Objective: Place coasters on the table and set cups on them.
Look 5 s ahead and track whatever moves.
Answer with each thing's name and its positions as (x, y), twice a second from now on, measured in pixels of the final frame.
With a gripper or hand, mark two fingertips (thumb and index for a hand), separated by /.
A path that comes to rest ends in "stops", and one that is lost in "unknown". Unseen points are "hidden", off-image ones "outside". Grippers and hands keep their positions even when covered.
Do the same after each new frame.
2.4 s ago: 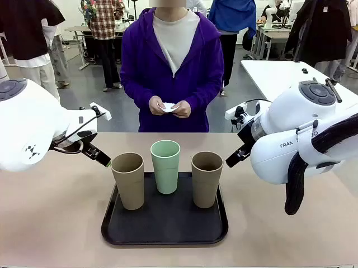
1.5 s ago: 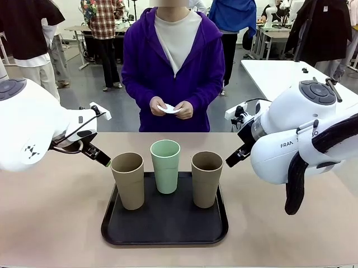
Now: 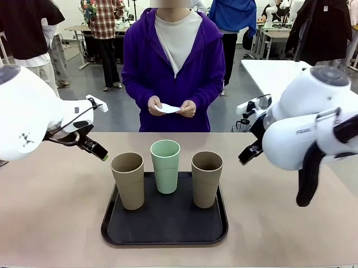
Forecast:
white scalloped coaster: (168, 108) (168, 109) (167, 108) (166, 108) (166, 108) (165, 109) (167, 111) (173, 112) (179, 135) (181, 153) (182, 154)
hand on the right: (181, 108)/(176, 112) (179, 108)/(176, 113) (178, 108)/(175, 113) (177, 108)/(173, 112) (177, 108)/(173, 112) (177, 108)/(173, 113) (176, 109)/(172, 113) (182, 111)/(176, 115) (185, 132)/(186, 135) (186, 137)/(193, 148) (181, 128)/(187, 141)
robot's left gripper: (103, 158)/(84, 146) (72, 162)/(51, 149) (68, 163)/(48, 150) (68, 137)/(58, 144) (16, 97)/(33, 126) (5, 112)/(13, 142) (4, 125)/(6, 154) stops
robot's right gripper: (265, 149)/(246, 160) (293, 145)/(268, 159) (294, 147)/(268, 162) (289, 147)/(272, 136) (319, 136)/(326, 102) (335, 147)/(346, 114) (325, 165)/(332, 134) (324, 168)/(331, 137) stops

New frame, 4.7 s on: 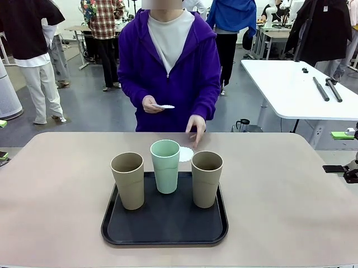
stack of white coasters: (163, 106) (161, 108) (159, 110) (157, 112) (164, 111) (166, 110) (168, 110) (169, 109) stops
hand on the left: (157, 105)/(163, 109) (155, 107)/(160, 111) (153, 109)/(157, 113) (151, 111)/(154, 115) (160, 109)/(162, 114) (162, 109)/(164, 114) (163, 109)/(165, 114) (164, 109)/(167, 114) stops
hand on the right: (187, 132)/(195, 147) (177, 125)/(181, 137) (167, 118)/(168, 127) (158, 111)/(155, 116) (167, 110)/(163, 116) (168, 109)/(165, 115) (170, 109)/(167, 113) (171, 109)/(168, 113) stops
robot's left gripper: (5, 127)/(6, 156) (5, 127)/(6, 156) (5, 127)/(6, 156) (5, 127)/(6, 156) (14, 128)/(14, 147) (37, 147)/(43, 141) (69, 165)/(74, 148) (69, 164)/(74, 148) (80, 150)/(85, 132) (79, 166)/(89, 150) (90, 183)/(103, 164)

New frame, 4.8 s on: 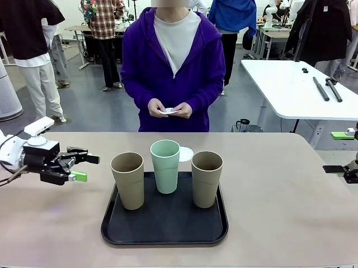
brown plastic cup: (129, 180) (129, 180) (129, 180) (129, 180) (129, 180) (129, 180) (129, 180) (129, 180) (130, 179) (130, 178) (121, 136)
robot's left gripper: (86, 178)/(98, 161) (96, 184)/(107, 166) (96, 185)/(108, 166) (101, 186)/(112, 169) (106, 188)/(118, 171) (113, 191)/(125, 174) (119, 192)/(130, 175) (126, 199)/(138, 181) (134, 198)/(142, 185) (132, 198)/(142, 182) (128, 162)/(136, 149)

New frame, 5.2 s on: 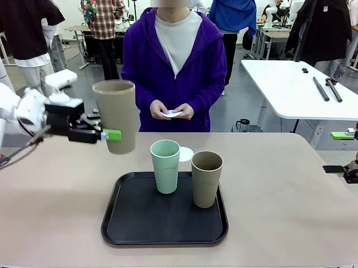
brown plastic cup: (116, 115) (113, 101) (114, 95) (133, 84) (161, 96) (178, 105) (180, 108) (181, 112) (180, 120) (179, 126) (180, 129)
robot's left gripper: (122, 139)/(130, 126) (119, 127)/(127, 114) (120, 115)/(126, 104) (140, 95)/(143, 88) (166, 110)/(168, 103) (183, 122)/(186, 114) (182, 123)/(185, 115) (182, 123)/(185, 115) (182, 136)/(185, 127) (183, 138)/(186, 129) (184, 141)/(186, 132)

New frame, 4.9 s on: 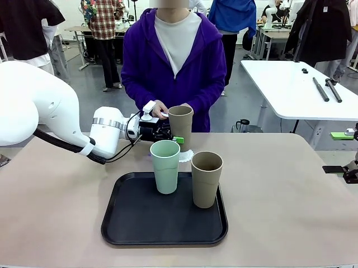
brown plastic cup: (180, 128) (181, 131) (182, 134) (183, 136) stops
robot's left gripper: (184, 141)/(187, 132) (183, 143)/(186, 135) (183, 148)/(186, 140) (184, 148)/(187, 140) (184, 148)/(187, 140) (182, 151)/(186, 141) (182, 152)/(186, 142) (181, 154)/(185, 144) (180, 154)/(184, 144) (177, 152)/(181, 143) (172, 151)/(177, 141)

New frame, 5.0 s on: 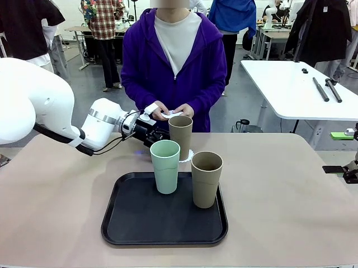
robot's left gripper: (172, 151)/(177, 141) (153, 141)/(155, 132) (136, 126)/(132, 119) (129, 119)/(121, 111) (129, 123)/(122, 115) (126, 124)/(117, 117) (73, 134)/(59, 128) (38, 161)/(18, 155) (39, 161)/(19, 155) (37, 150)/(25, 154) outside/(7, 157)

